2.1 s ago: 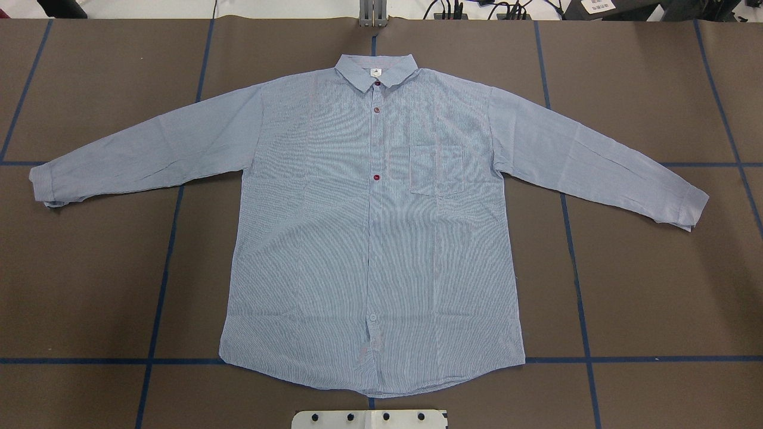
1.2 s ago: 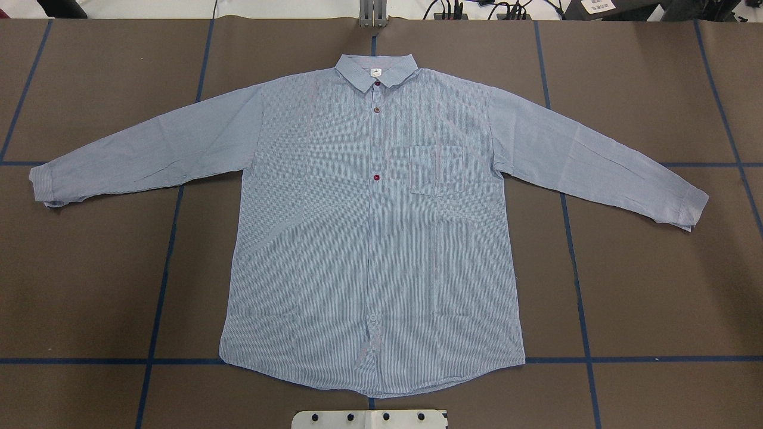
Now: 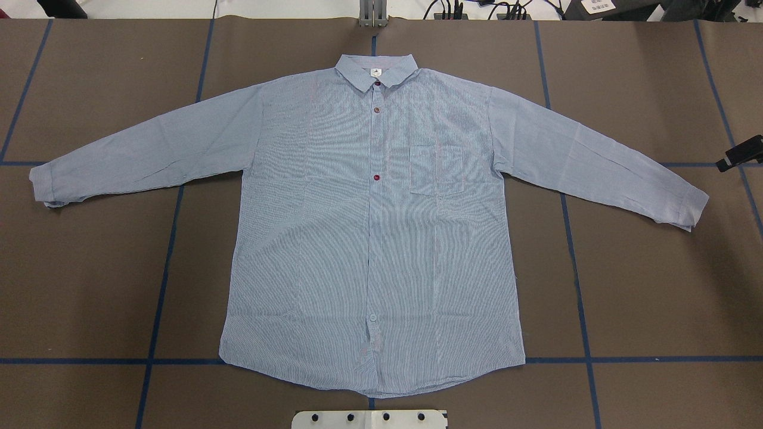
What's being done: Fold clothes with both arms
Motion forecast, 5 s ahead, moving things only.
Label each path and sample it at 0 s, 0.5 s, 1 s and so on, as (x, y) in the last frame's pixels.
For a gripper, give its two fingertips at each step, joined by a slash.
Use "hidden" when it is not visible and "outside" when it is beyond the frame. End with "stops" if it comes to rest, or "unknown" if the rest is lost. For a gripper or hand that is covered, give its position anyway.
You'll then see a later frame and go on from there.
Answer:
light blue striped shirt: (372, 218) (372, 218) (372, 218) (372, 218) (372, 218) (372, 218) (372, 218) (372, 218) (370, 217) (357, 218) (351, 219)
robot's right gripper: (719, 167)/(754, 159) (681, 178)/(712, 165) (684, 187)/(711, 174) (685, 193)/(708, 182) (688, 197)/(707, 188) (692, 196)/(701, 192) (690, 192)/(693, 191) (687, 174)/(688, 174) (655, 141)/(656, 140) (525, 123)/(526, 123) (431, 126)/(432, 126)

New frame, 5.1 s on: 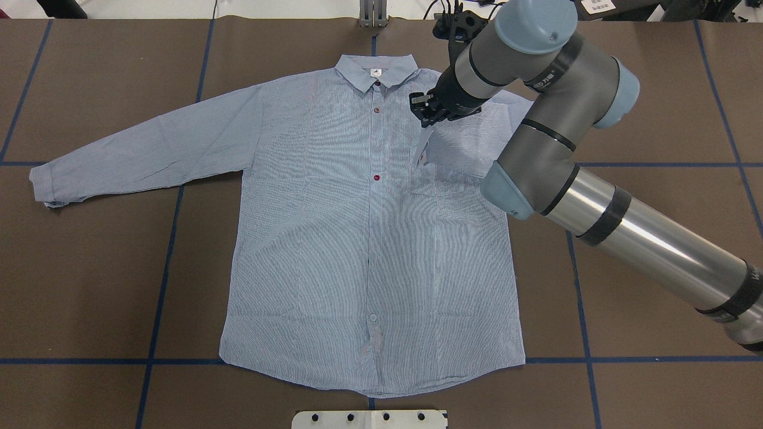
robot's left gripper: outside outside outside outside outside outside outside outside outside outside outside/(10, 140)
robot's right gripper: (423, 122)/(424, 122) (375, 96)/(376, 96) (344, 95)/(345, 95) (321, 103)/(322, 103) (301, 115)/(302, 115) (299, 120)/(300, 120) (302, 117)/(316, 116) (292, 111)/(333, 111) (351, 107)/(394, 110) (425, 93)/(470, 95) (506, 89)/(554, 82)

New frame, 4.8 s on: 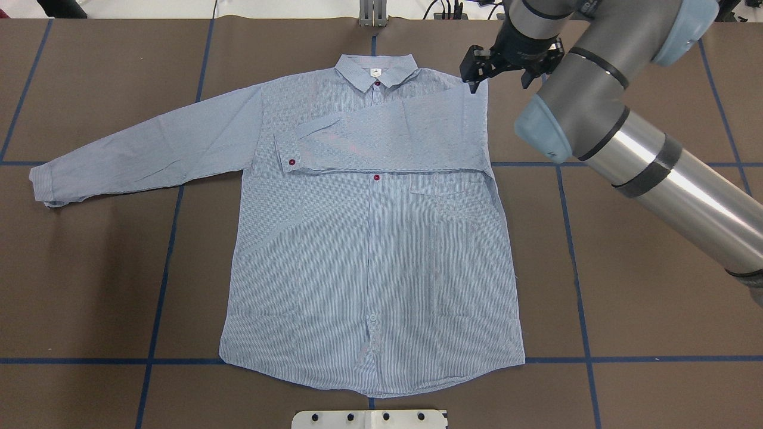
light blue striped shirt: (342, 222) (342, 222) (342, 222) (342, 222) (342, 222) (343, 222) (345, 222) (352, 223) (364, 226) (371, 228) (373, 230)
robot's left gripper: outside outside/(24, 154) (11, 185)/(41, 170) (25, 184)/(48, 172) (36, 180)/(46, 175) (43, 178)/(43, 177) (58, 162)/(59, 162) (115, 105)/(115, 105) (230, 86)/(230, 86) (323, 89)/(323, 89) (356, 88)/(356, 88)
robot's right gripper: (473, 90)/(520, 86) (538, 91)/(586, 83) (548, 94)/(595, 86) (548, 94)/(595, 86) (548, 94)/(595, 86) (548, 94)/(595, 86) (552, 96)/(598, 89) (561, 98)/(608, 91) (599, 97)/(645, 89) (614, 102)/(660, 94) (615, 103)/(661, 95)

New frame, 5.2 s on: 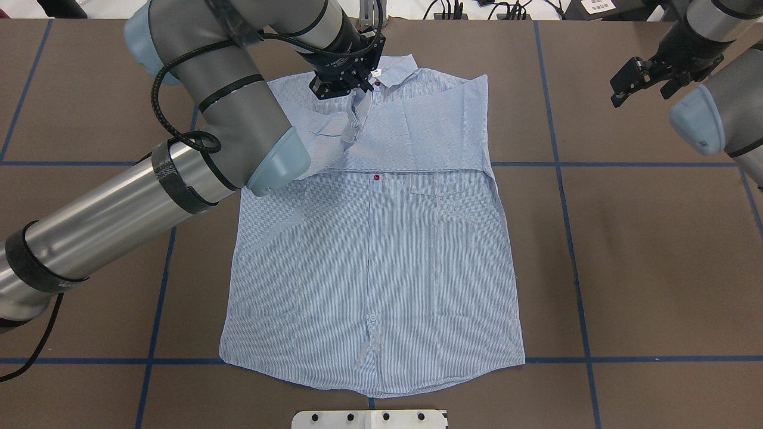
robot's left gripper: (366, 89)/(367, 88) (381, 93)/(382, 93) (400, 96)/(400, 96) (410, 98)/(410, 97) (424, 103)/(424, 102) (432, 109)/(433, 109) (448, 143)/(449, 142) (447, 159)/(466, 145) (396, 163)/(435, 137) (315, 167)/(359, 146) (283, 176)/(329, 155)
robot's right gripper: (615, 103)/(661, 95) (616, 104)/(662, 96) (618, 106)/(664, 98) (619, 107)/(665, 100) (619, 108)/(665, 100) (620, 108)/(666, 101) (620, 109)/(666, 101) (619, 110)/(665, 103) (603, 135)/(646, 133) (576, 211)/(620, 212) (528, 303)/(576, 304)

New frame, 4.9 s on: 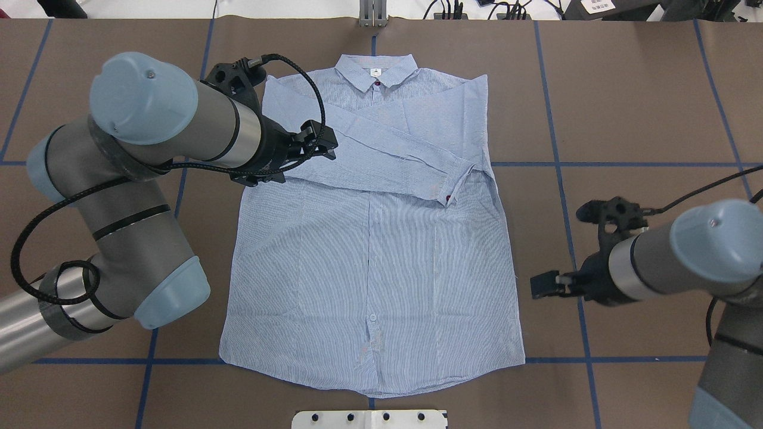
robot's left gripper: (286, 175)/(331, 154) (278, 176)/(324, 156) (279, 178)/(325, 157) (279, 177)/(324, 157) (278, 176)/(324, 156) (278, 175)/(324, 155) (278, 175)/(323, 154) (252, 193)/(296, 173) (198, 273)/(244, 254) (202, 334)/(244, 317) (215, 340)/(240, 330)
robot's right gripper: (536, 291)/(584, 292) (506, 353)/(553, 352) (500, 364)/(541, 363) (503, 367)/(534, 366) (512, 367)/(523, 366) (515, 363)/(521, 363) (517, 356)/(517, 356) (510, 343)/(510, 343) (503, 336)/(503, 336) (503, 330)/(503, 330) (501, 323)/(501, 323)

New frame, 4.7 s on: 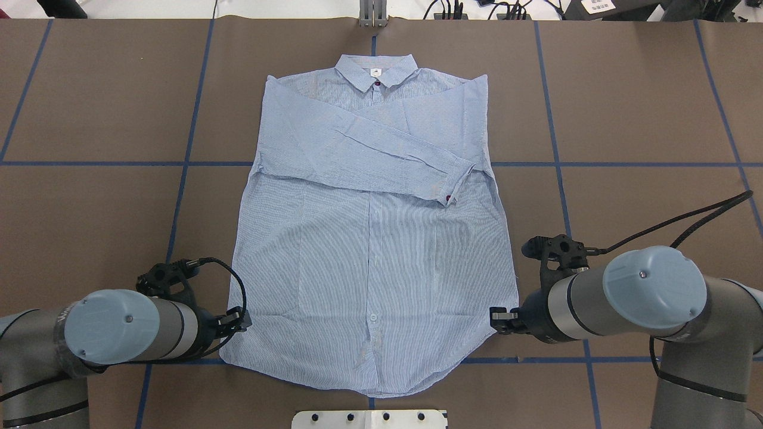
light blue striped shirt: (373, 230) (373, 229) (372, 229) (372, 229) (372, 229) (371, 230) (369, 232) (367, 238) (363, 261) (359, 271) (354, 235)
robot's left gripper: (206, 340)/(244, 324) (216, 340)/(240, 330) (219, 339)/(238, 331) (219, 339)/(238, 332) (218, 343)/(238, 335) (224, 346)/(238, 340) (235, 343)/(236, 343) (220, 357)/(221, 357) (209, 398)/(210, 398) (211, 409)/(212, 409) (202, 294)/(202, 294)
robot's right gripper: (502, 328)/(502, 328) (501, 322)/(501, 322) (503, 320)/(503, 320) (503, 319)/(503, 319) (504, 318)/(504, 318) (505, 318)/(505, 318) (509, 314)/(509, 314) (520, 309)/(520, 309) (532, 350)/(532, 350) (541, 338)/(541, 338) (523, 260)/(523, 260)

